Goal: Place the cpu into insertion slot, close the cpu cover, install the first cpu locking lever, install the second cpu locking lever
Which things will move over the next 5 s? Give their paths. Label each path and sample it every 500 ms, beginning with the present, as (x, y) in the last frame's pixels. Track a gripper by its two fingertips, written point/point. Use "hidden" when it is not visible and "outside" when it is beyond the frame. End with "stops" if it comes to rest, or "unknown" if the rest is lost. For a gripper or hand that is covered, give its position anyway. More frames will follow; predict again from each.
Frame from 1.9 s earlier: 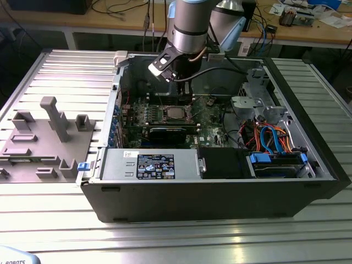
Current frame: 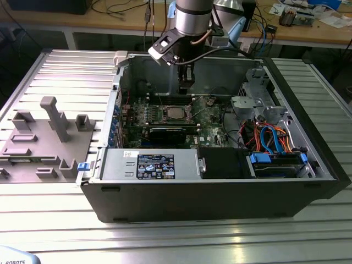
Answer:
gripper: (182, 94)/(182, 94) (183, 94)/(183, 94) (190, 94)/(190, 94) (193, 94)/(193, 94) (194, 94)/(194, 94) (195, 94)/(195, 94) (196, 94)/(196, 94) (197, 94)/(197, 94) (198, 94)/(198, 94) (200, 95)/(200, 95) (201, 95)/(201, 95)

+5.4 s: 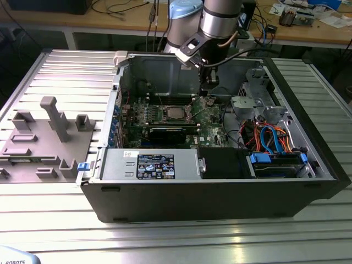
gripper: (202, 95)/(202, 95) (203, 95)/(203, 95) (204, 95)/(203, 95) (204, 95)/(204, 95) (204, 96)/(204, 95) (205, 96)/(205, 96) (207, 96)/(207, 96) (210, 97)/(210, 97) (211, 99)/(210, 98) (211, 100)/(211, 100) (211, 102)/(211, 102)

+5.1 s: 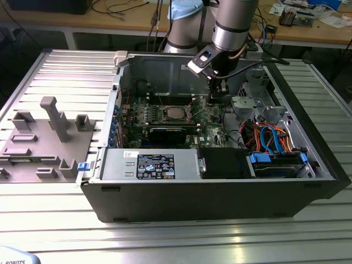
metal CPU socket cover: (196, 107) (196, 107) (195, 107) (194, 106) (193, 106) (191, 106) (190, 105) (189, 105) (188, 105) (179, 109) (176, 111)
gripper: (211, 102)/(211, 102) (211, 103)/(211, 103) (209, 103)/(209, 103) (206, 103)/(206, 103) (203, 103)/(203, 103) (200, 103)/(200, 103) (198, 103)/(198, 103) (196, 103)/(196, 103) (196, 103)/(196, 103) (195, 103)/(195, 103) (190, 103)/(190, 103)

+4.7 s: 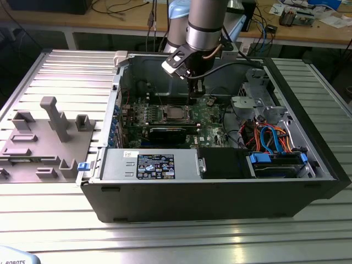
gripper: (192, 103)/(192, 103) (189, 103)/(189, 103) (187, 103)/(187, 103) (185, 103)/(185, 103) (184, 103)/(184, 103) (182, 103)/(182, 103) (180, 103)/(180, 103) (179, 103)/(179, 103) (177, 104)/(177, 103) (174, 104)/(174, 104) (173, 105)/(173, 105)

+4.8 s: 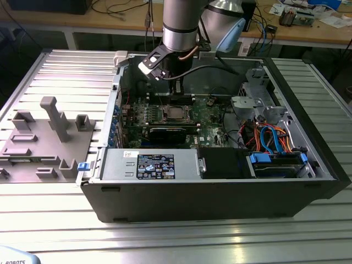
gripper: (173, 104)/(173, 104) (173, 106)/(173, 106) (173, 109)/(172, 109) (172, 112)/(172, 112) (172, 113)/(172, 113) (173, 113)/(173, 113) (173, 112)/(173, 112) (176, 111)/(175, 111) (177, 109)/(177, 109) (177, 106)/(177, 106) (177, 103)/(177, 103)

